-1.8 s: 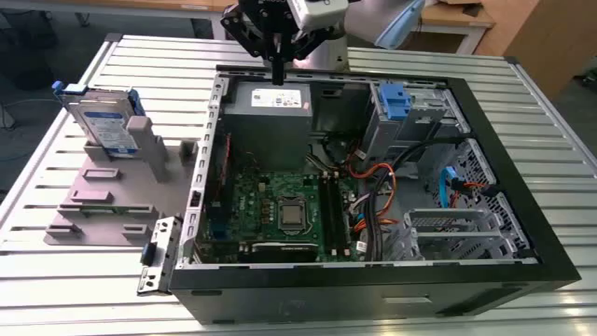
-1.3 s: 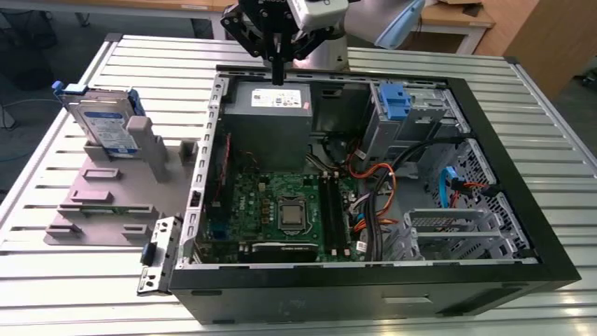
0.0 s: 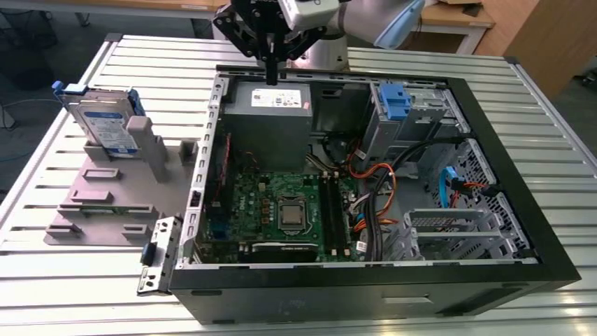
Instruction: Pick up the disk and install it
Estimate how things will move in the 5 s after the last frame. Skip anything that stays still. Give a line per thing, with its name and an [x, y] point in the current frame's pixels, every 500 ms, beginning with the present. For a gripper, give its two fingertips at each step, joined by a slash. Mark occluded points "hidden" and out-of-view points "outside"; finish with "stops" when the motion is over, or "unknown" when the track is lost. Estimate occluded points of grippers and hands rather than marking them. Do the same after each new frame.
black robot gripper: [269, 84]/[274, 84] [263, 84]/[269, 84] [257, 84]/[263, 84] [250, 84]/[256, 84] [243, 85]/[249, 85] [240, 85]/[246, 85] [240, 85]/[245, 85] [237, 85]/[243, 85] [232, 85]/[238, 85] [226, 85]/[232, 85] [218, 85]/[224, 85]

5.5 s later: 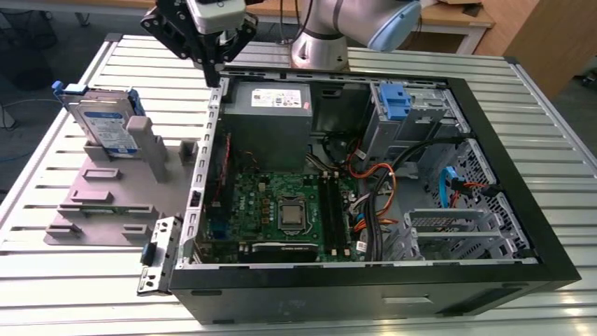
black robot gripper: [210, 86]/[215, 86] [200, 86]/[206, 86] [192, 87]/[198, 87] [188, 87]/[193, 87] [182, 87]/[188, 87] [177, 87]/[182, 87] [170, 87]/[176, 87] [164, 87]/[169, 87] [157, 87]/[163, 87] [151, 87]/[156, 87] [143, 87]/[148, 87]

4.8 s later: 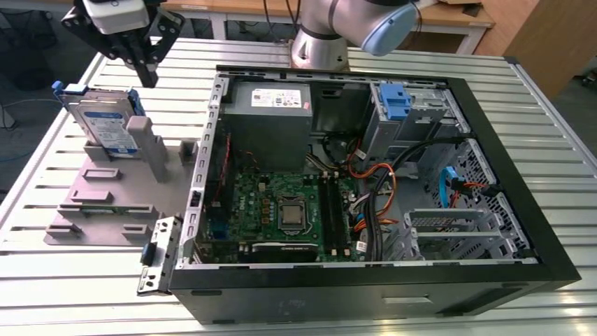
black robot gripper: [146, 87]/[152, 87] [137, 87]/[143, 87] [126, 87]/[131, 87] [113, 88]/[118, 88] [101, 88]/[107, 88] [94, 86]/[100, 86] [92, 85]/[97, 85] [90, 85]/[96, 85] stops

